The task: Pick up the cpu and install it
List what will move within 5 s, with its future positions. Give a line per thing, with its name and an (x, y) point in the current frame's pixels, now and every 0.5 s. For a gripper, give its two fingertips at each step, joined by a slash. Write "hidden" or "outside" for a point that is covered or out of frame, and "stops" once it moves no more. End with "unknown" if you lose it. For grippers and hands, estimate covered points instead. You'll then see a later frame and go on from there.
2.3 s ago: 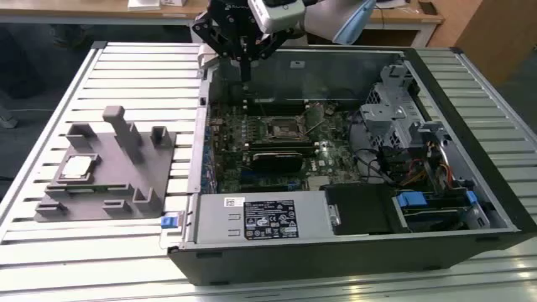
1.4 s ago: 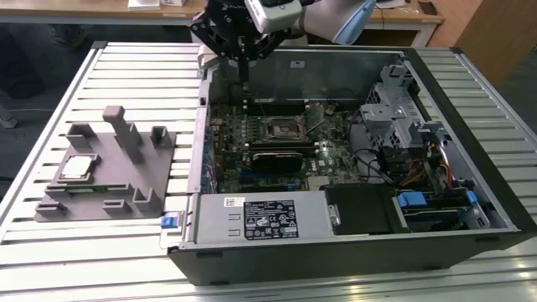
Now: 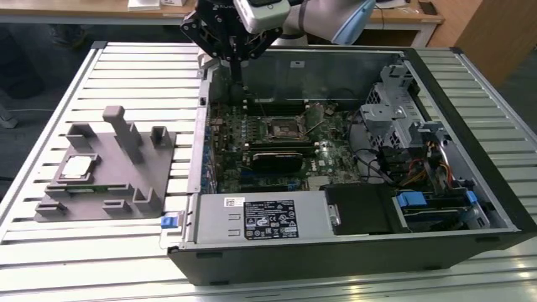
gripper: (238, 86)/(237, 86) (235, 87)/(235, 87) (232, 87)/(232, 87) (228, 87)/(228, 87) (224, 87)/(223, 87) (220, 87)/(219, 87) (216, 87)/(216, 87) (213, 87)/(213, 87) (210, 87)/(209, 87) (206, 87)/(206, 87) (203, 87)/(203, 87)

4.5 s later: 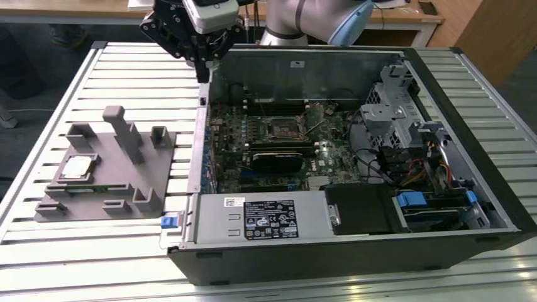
gripper: (206, 87)/(206, 87) (203, 87)/(203, 87) (201, 88)/(200, 88) (196, 88)/(196, 88) (193, 88)/(193, 88) (190, 88)/(190, 88) (187, 88)/(187, 88) (184, 88)/(184, 88) (181, 88)/(181, 88) (177, 88)/(177, 88) (173, 88)/(173, 88)

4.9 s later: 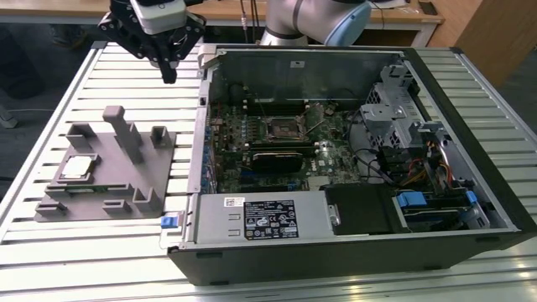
gripper: (174, 88)/(174, 88) (170, 88)/(170, 88) (166, 88)/(166, 88) (162, 88)/(162, 88) (158, 88)/(157, 88) (154, 89)/(153, 89) (150, 89)/(149, 89) (145, 89)/(145, 89) (141, 89)/(141, 89) (137, 89)/(136, 89) (133, 89)/(132, 89)

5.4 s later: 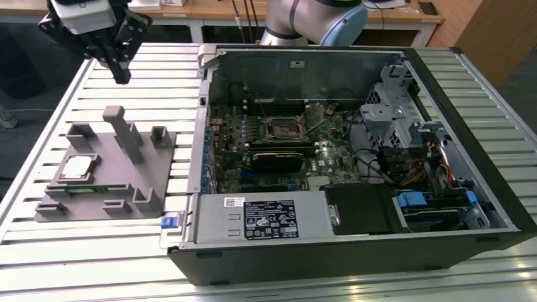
gripper: (129, 89)/(129, 89) (125, 89)/(124, 89) (120, 89)/(120, 89) (116, 89)/(115, 89) (111, 90)/(111, 90) (107, 90)/(106, 90) (102, 90)/(102, 90) (98, 90)/(97, 90) (93, 90)/(93, 90) (89, 90)/(88, 90) (84, 90)/(84, 90)

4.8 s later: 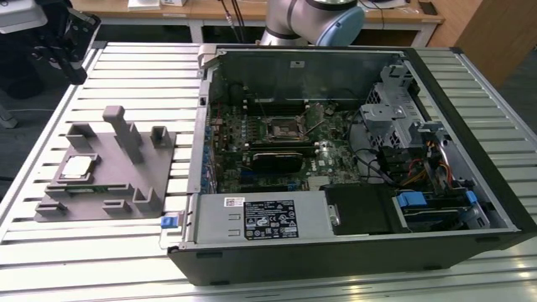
gripper: (86, 90)/(86, 90) (82, 90)/(81, 90) (77, 90)/(77, 90) (73, 90)/(72, 90) (68, 90)/(68, 90) (64, 91)/(63, 91) (59, 91)/(59, 91) (54, 91)/(54, 91) (47, 92)/(47, 92) (42, 95)/(42, 95) (38, 100)/(38, 100)

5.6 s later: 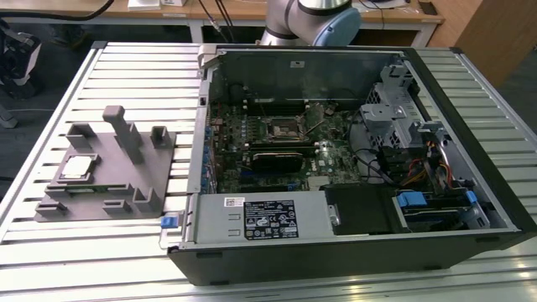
gripper: (35, 105)/(35, 105) (36, 109)/(35, 109) (38, 113)/(38, 113) (40, 116)/(40, 116) (42, 119)/(42, 119) (44, 122)/(43, 122) (46, 126)/(46, 126) (49, 131)/(48, 131) (52, 135)/(52, 135) (59, 138)/(53, 138) (67, 142)/(50, 141)

